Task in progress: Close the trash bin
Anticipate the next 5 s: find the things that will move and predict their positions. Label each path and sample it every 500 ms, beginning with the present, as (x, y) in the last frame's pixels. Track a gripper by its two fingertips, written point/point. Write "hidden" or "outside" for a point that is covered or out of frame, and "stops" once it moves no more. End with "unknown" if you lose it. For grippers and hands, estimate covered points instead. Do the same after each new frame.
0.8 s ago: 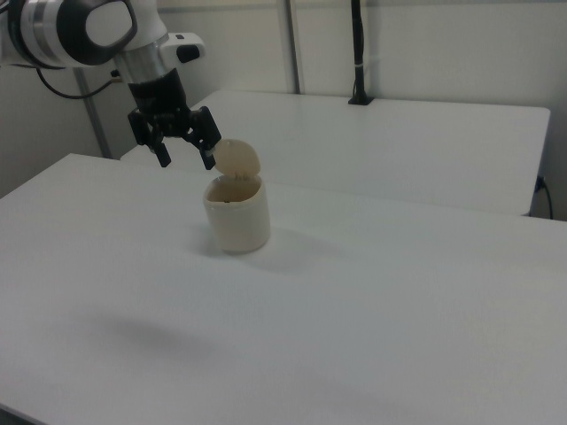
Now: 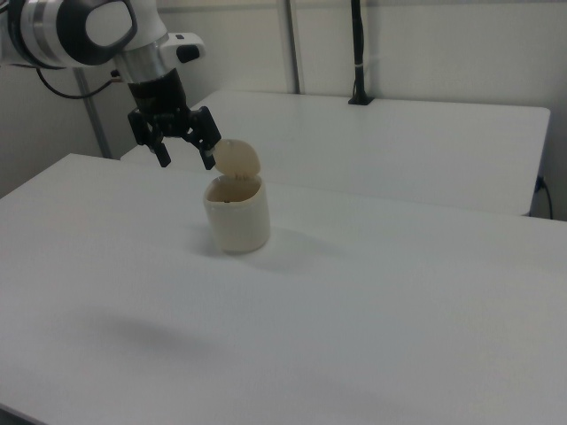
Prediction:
cream trash bin lid: (235, 158) (235, 158) (235, 158) (235, 158) (235, 158) (235, 158) (235, 159) (234, 159) (234, 162) (235, 170) (236, 177)
gripper: (210, 166)/(169, 164) (207, 167)/(166, 163) (203, 171)/(171, 160) (185, 168)/(180, 141) (224, 125)/(218, 92) (228, 102)/(224, 70) (229, 92)/(229, 90) (222, 120)/(222, 119) (228, 146)/(228, 145) (228, 157)/(228, 157) (230, 173)/(230, 173)

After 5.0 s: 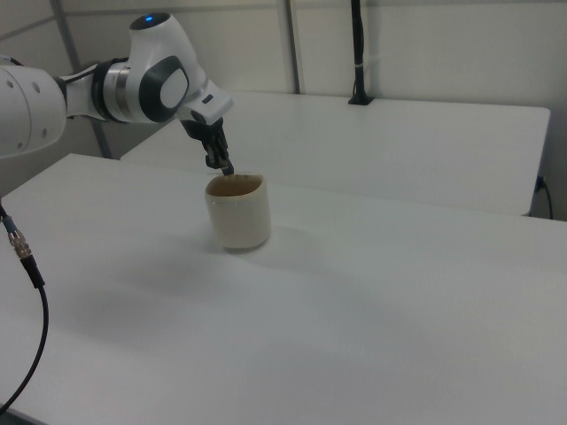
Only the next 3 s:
gripper: (230, 172)/(230, 172) (232, 186)/(232, 186) (232, 199)/(232, 198) (232, 197)/(232, 197) (231, 176)/(231, 176) (207, 155)/(206, 154) (185, 176)/(168, 162)

